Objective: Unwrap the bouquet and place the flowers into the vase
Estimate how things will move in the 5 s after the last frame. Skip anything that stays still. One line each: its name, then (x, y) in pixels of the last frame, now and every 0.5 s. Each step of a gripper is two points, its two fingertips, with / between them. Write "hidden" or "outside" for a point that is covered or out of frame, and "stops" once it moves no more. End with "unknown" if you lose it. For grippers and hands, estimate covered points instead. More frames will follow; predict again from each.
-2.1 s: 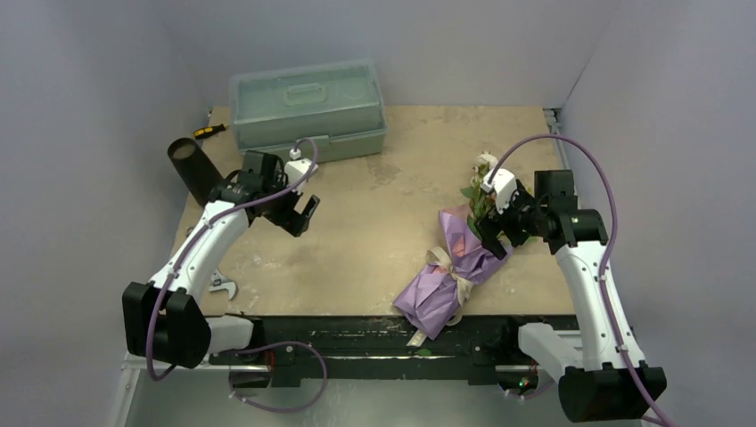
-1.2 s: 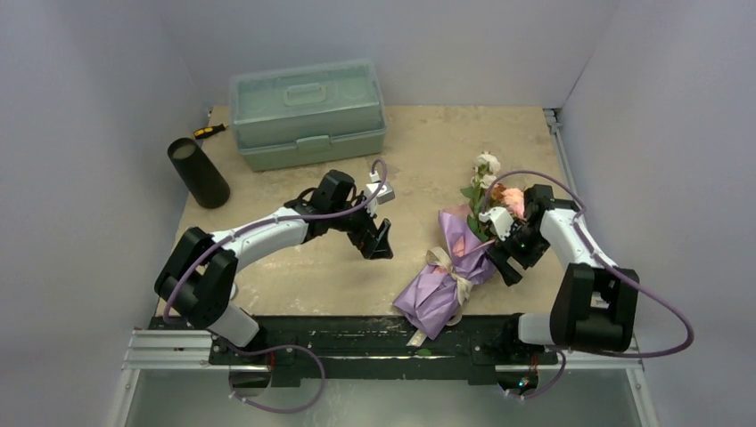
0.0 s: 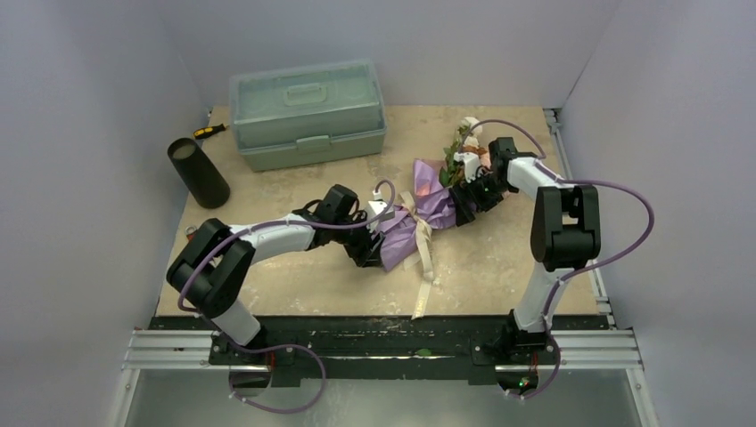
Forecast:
cream ribbon: (421, 245) (422, 240) (423, 239) (423, 239) (427, 236) (430, 237) (432, 239) (432, 239) (431, 238) stops
robot's left gripper: (375, 252)/(382, 264) (381, 232)/(385, 248) (413, 282)/(409, 298) (427, 282)/(422, 300) (435, 286)/(435, 286) (453, 278)/(453, 278) (426, 222)/(427, 236) (410, 235)/(410, 248) (403, 238)/(403, 251) (398, 238)/(399, 253) (401, 247)/(401, 261)
robot's right gripper: (457, 223)/(476, 211) (460, 225)/(477, 211) (465, 228)/(483, 222) (471, 229)/(489, 224) (474, 229)/(492, 223) (474, 226)/(491, 222) (453, 239)/(462, 237) (443, 243)/(450, 240) (447, 240)/(447, 240) (450, 221)/(450, 221) (447, 217)/(447, 217)

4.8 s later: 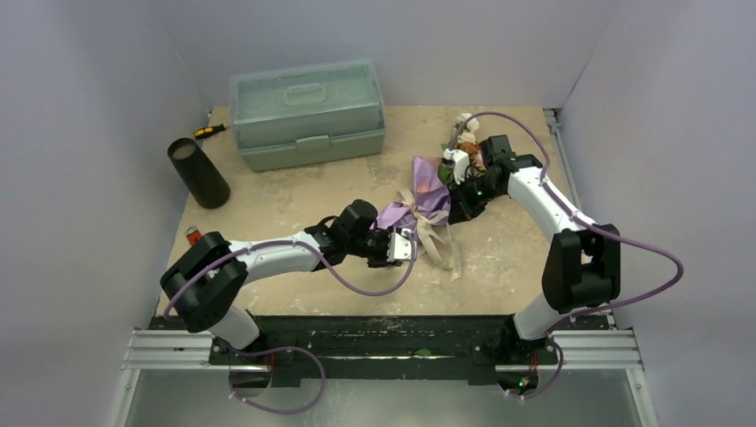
cream ribbon: (431, 234) (429, 229) (428, 220) (431, 207) (434, 192) (439, 184) (445, 193) (450, 225) (451, 236) (453, 238) (452, 231)
robot's left gripper: (403, 250)/(403, 261) (394, 250)/(395, 266) (393, 252)/(394, 266) (392, 252)/(394, 265) (392, 252)/(394, 265) (391, 252)/(394, 264) (394, 246)/(397, 261) (413, 219)/(416, 234) (423, 211)/(427, 223) (423, 220)/(423, 220) (424, 184)/(424, 184)
robot's right gripper: (448, 221)/(448, 221) (446, 205)/(446, 205) (446, 181)/(446, 181) (456, 145)/(456, 145) (461, 107)/(461, 107) (475, 61)/(475, 61) (482, 99)/(482, 99) (506, 183)/(506, 183) (508, 216)/(508, 216) (510, 214)/(510, 214) (512, 223)/(512, 223)

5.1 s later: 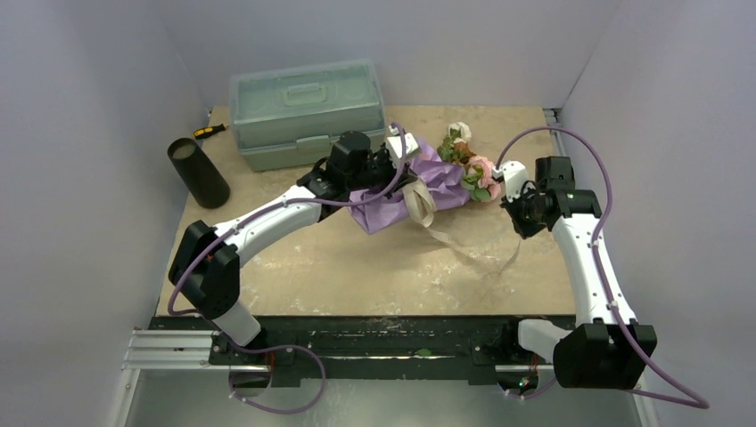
flower bouquet in purple paper: (429, 182) (423, 196) (423, 207) (421, 206) stops
cream ribbon: (451, 226) (446, 233) (440, 239) (415, 229) (412, 232) (419, 240) stops
robot's left gripper: (417, 178)/(417, 178) (410, 203)/(410, 203) (388, 225)/(388, 225) (327, 125)/(327, 125) (301, 144)/(301, 144) (307, 173)/(307, 173) (332, 177)/(337, 186) (386, 215)/(386, 227) (384, 223)/(383, 234) (384, 218)/(384, 228) (393, 211)/(393, 221)
robot's right gripper: (516, 227)/(516, 227) (519, 226)/(519, 226) (520, 226)/(520, 226) (526, 235)/(526, 235) (556, 241)/(556, 241) (538, 253)/(555, 236) (462, 217)/(479, 202) (414, 202)/(429, 184) (416, 211)/(427, 198) (425, 209)/(428, 206) (426, 211)/(426, 211)

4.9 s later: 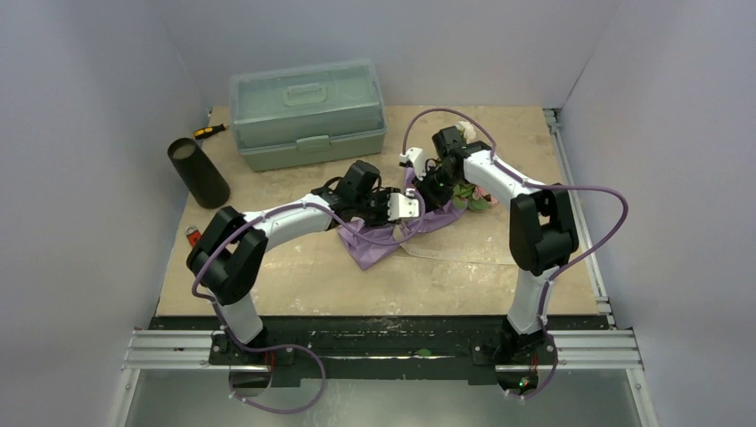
robot's left gripper: (392, 210)/(393, 220) (393, 219)/(393, 221) (400, 201)/(400, 201) (376, 184)/(376, 184) (403, 199)/(403, 199) (388, 219)/(388, 224) (386, 217)/(386, 225) (387, 215)/(387, 224) (387, 214)/(387, 222) (378, 210)/(380, 218) (368, 191)/(375, 199)
robot's right gripper: (426, 210)/(426, 210) (426, 211)/(426, 211) (427, 213)/(427, 213) (426, 212)/(426, 212) (428, 213)/(428, 213) (419, 204)/(427, 193) (408, 197)/(414, 188) (390, 204)/(394, 198) (391, 207)/(395, 201) (390, 209)/(390, 209) (390, 210)/(390, 209)

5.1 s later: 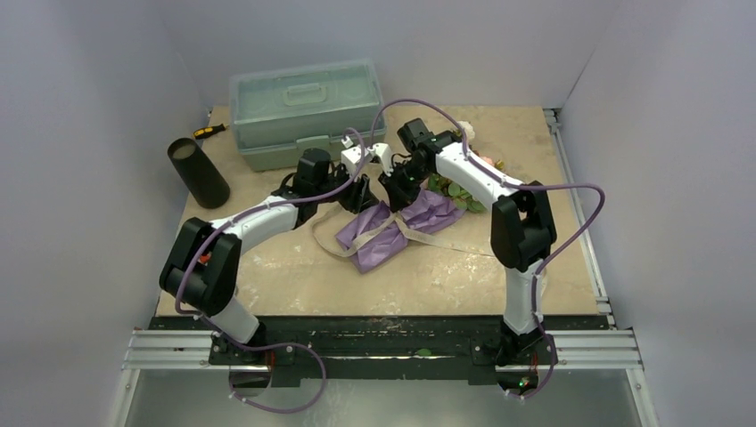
cream ribbon: (419, 238) (419, 238) (421, 244) (421, 244) (421, 244) (421, 244) (421, 244) (421, 243) (422, 243) (427, 248) (430, 257)
robot's left gripper: (371, 194)/(378, 201) (370, 202)/(370, 202) (359, 207)/(359, 207) (357, 184)/(363, 189) (395, 215)/(395, 222) (405, 225)/(404, 234) (407, 219)/(407, 228) (402, 214)/(402, 214) (373, 189)/(373, 189) (377, 185)/(379, 192) (410, 221)/(408, 232)
robot's right gripper: (391, 210)/(391, 209) (395, 211)/(395, 211) (415, 232)/(415, 232) (419, 228)/(419, 228) (415, 227)/(415, 227) (415, 227)/(415, 227) (414, 227)/(414, 227) (418, 225)/(418, 225) (429, 235)/(429, 235) stops

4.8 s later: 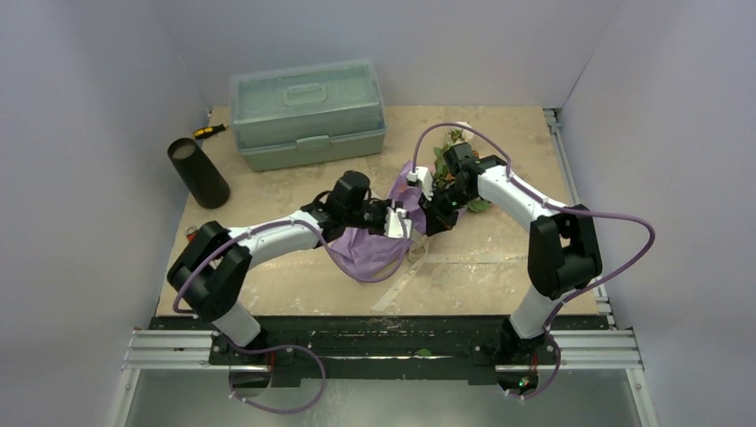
cream ribbon: (430, 256) (430, 258) (426, 242) (412, 226) (409, 217) (405, 201) (393, 178) (378, 176) (365, 200) (356, 222) (364, 229)
robot's left gripper: (406, 215)/(405, 225) (408, 230)/(407, 234) (381, 192)/(381, 192) (333, 158)/(333, 158) (341, 135)/(341, 135) (357, 113)/(357, 113) (343, 52)/(343, 52) outside (204, 43)/(204, 43) (227, 155)/(227, 155) (270, 172)/(284, 182)
robot's right gripper: (427, 234)/(427, 234) (426, 233)/(426, 233) (428, 235)/(428, 235) (432, 241)/(434, 236) (422, 219)/(430, 200) (399, 204)/(410, 188) (407, 213)/(418, 196) (412, 219)/(423, 202) (417, 218)/(428, 201) (420, 218)/(430, 201) (422, 222)/(432, 205)

